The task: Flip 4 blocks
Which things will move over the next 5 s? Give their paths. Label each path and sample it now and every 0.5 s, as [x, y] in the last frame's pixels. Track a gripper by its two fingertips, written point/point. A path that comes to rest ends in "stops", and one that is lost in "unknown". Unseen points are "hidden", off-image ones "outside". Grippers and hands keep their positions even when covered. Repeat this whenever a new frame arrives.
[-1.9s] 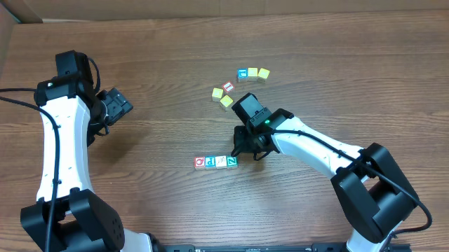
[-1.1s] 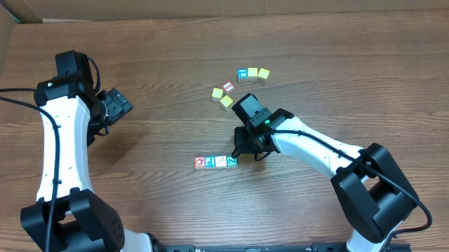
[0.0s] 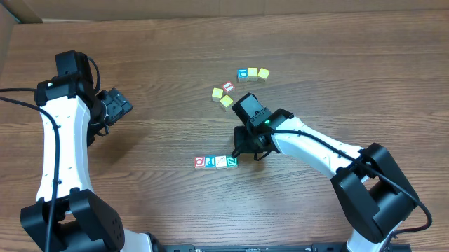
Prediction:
robot's left gripper: [96, 136]/[124, 112] [96, 136]/[124, 112] [118, 143]/[146, 120] [171, 131]/[188, 126] [191, 137]/[191, 137] [188, 162]/[188, 162] [171, 161]/[171, 161] [178, 165]/[178, 165] [180, 162]/[180, 162] stops
robot's right gripper: [242, 145]/[245, 145] [247, 143]/[250, 143] [268, 139]/[268, 139] [252, 134]/[252, 134] [247, 146]/[247, 146] [251, 151]/[251, 151] [250, 151]/[250, 151] [249, 155]/[249, 155] [239, 175]/[239, 175] [234, 174]/[234, 174] [234, 173]/[234, 173]

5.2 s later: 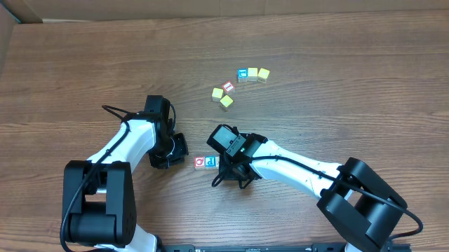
robot's right gripper: [233, 173]/[233, 173] [231, 171]/[231, 171] [234, 174]/[234, 174] [228, 134]/[228, 134] [231, 144]/[231, 144] [231, 148]/[231, 148] [230, 149]/[230, 149] [229, 153]/[229, 153] [234, 149]/[234, 149] [255, 147]/[256, 147] [252, 150]/[252, 150]

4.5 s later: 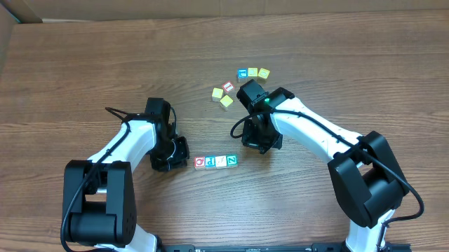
robot's left gripper: [184, 165]/[184, 165] [185, 163]/[185, 163] [188, 162]/[188, 162] [188, 168]/[188, 168] [186, 160]/[186, 160] [189, 160]/[189, 160] [191, 162]/[191, 162] stops
robot's right gripper: [255, 147]/[256, 147] [252, 150]/[252, 150] [246, 154]/[246, 154] [247, 158]/[247, 158] [242, 157]/[242, 157] stops

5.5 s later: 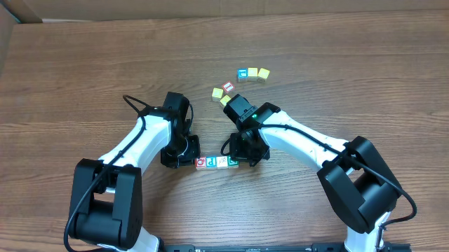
red Q letter block: [201, 163] [201, 163] [201, 163] [201, 163] [201, 163] [201, 162] [201, 159] [204, 154] [206, 150] [207, 148] [208, 146]
green Z letter block: [233, 162] [233, 162] [233, 162] [233, 162] [233, 162] [232, 162] [233, 163] [233, 165] [228, 172] [224, 175] [219, 176]
robot's left gripper: [191, 163]/[191, 163] [191, 164]/[191, 164] [191, 165]/[191, 165] [191, 168]/[191, 168] [192, 164]/[192, 164] [192, 162]/[193, 162] [194, 157]/[194, 157] [197, 151]/[197, 151] [199, 143]/[199, 143] [204, 140]/[204, 140] [205, 138]/[205, 138]
robot's right gripper: [241, 159]/[241, 159] [241, 159]/[241, 159] [242, 161]/[242, 161] [242, 161]/[242, 161] [241, 161]/[241, 161] [240, 162]/[240, 162] [240, 163]/[240, 163] [240, 167]/[240, 167] [234, 177]/[234, 177] [228, 183]/[228, 183] [223, 184]/[223, 184]

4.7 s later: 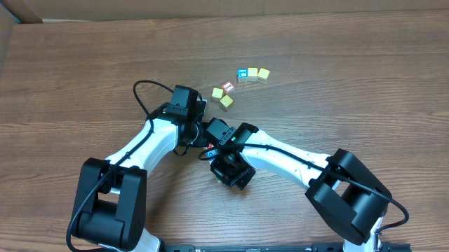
robot's left gripper: [204, 139]/[204, 139] [206, 137]/[206, 137] [207, 136]/[207, 136] [205, 136]/[205, 136] [194, 109]/[194, 109] [177, 137]/[177, 137] [193, 159]/[193, 159] [199, 162]/[199, 162] [202, 160]/[202, 160] stops
robot's right gripper: [226, 183]/[226, 183] [222, 184]/[222, 184] [219, 183]/[219, 183] [219, 183]/[219, 183] [231, 171]/[231, 171] [242, 139]/[245, 139] [278, 117]/[281, 117] [294, 111]/[296, 111] stops

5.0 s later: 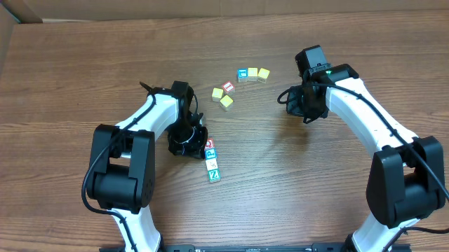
robot's left gripper: [201, 157]/[201, 157] [197, 147]/[197, 147] [201, 146]/[201, 146] [201, 149]/[201, 149] [202, 147]/[202, 147] [201, 146]/[201, 146] [201, 148]/[201, 148] [201, 131]/[201, 131] [203, 134]/[203, 134] [202, 140]/[202, 140] [199, 139]/[199, 139]
robot's right gripper: [296, 111]/[298, 111] [296, 111]/[298, 111] [292, 113]/[294, 113] [287, 117]/[289, 117] [277, 121]/[278, 121] [276, 121]/[278, 121] [277, 124]/[279, 124] [269, 126]/[271, 126] [268, 126]/[270, 127] [268, 126]/[270, 127] [264, 128]/[266, 128]

